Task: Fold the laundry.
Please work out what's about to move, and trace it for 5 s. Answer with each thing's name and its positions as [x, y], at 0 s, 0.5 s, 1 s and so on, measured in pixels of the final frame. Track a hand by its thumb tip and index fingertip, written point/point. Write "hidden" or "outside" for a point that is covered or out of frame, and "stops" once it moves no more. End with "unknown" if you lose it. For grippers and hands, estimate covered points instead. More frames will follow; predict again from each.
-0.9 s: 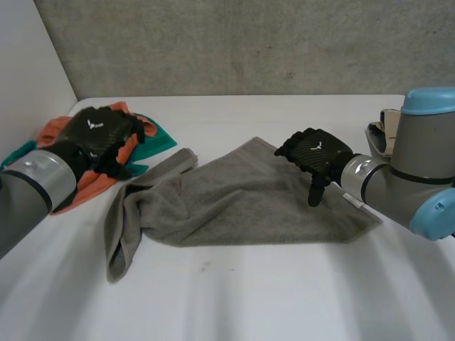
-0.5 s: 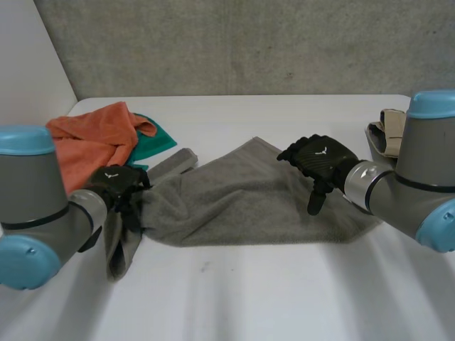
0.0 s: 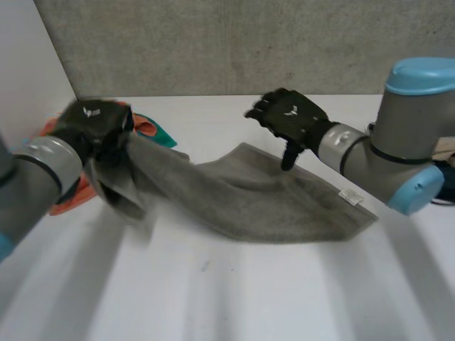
grey towel: [231, 192] [234, 181] [237, 170] [236, 177] [232, 195] [233, 197] [234, 199] [235, 200] [238, 200] [239, 149] [238, 64]
left robot hand: [118, 161]/[130, 135] [135, 178]/[148, 154] [151, 196]/[166, 173] [151, 227]/[166, 190] [139, 266]/[154, 207] [137, 263]/[150, 209] [135, 260]/[147, 210] [148, 255]/[154, 217] [132, 249]/[139, 225] [104, 185]/[112, 169] [83, 84]/[91, 73]
right robot hand: [286, 168]/[246, 116] [299, 180]/[267, 137] [312, 191]/[289, 159] [335, 202]/[308, 171] [365, 212]/[326, 176] [372, 196]/[342, 166] [378, 181]/[359, 156] [381, 177]/[366, 155] [402, 198]/[381, 178] [418, 151]/[398, 136] [422, 53]/[409, 44]

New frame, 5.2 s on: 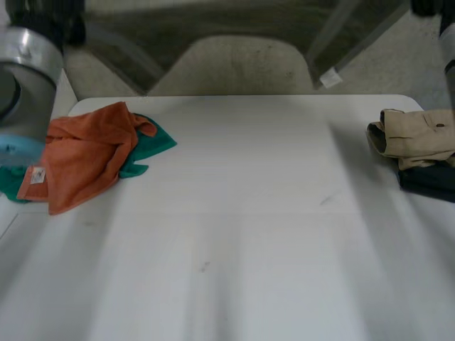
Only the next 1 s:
grey towel: [238, 30] [238, 84] [238, 139]
left robot hand: [75, 44]/[82, 34] [87, 113]/[94, 100] [99, 181]/[106, 167]
right robot hand: [424, 14]/[414, 7] [406, 84]/[396, 71] [388, 153]/[378, 135]

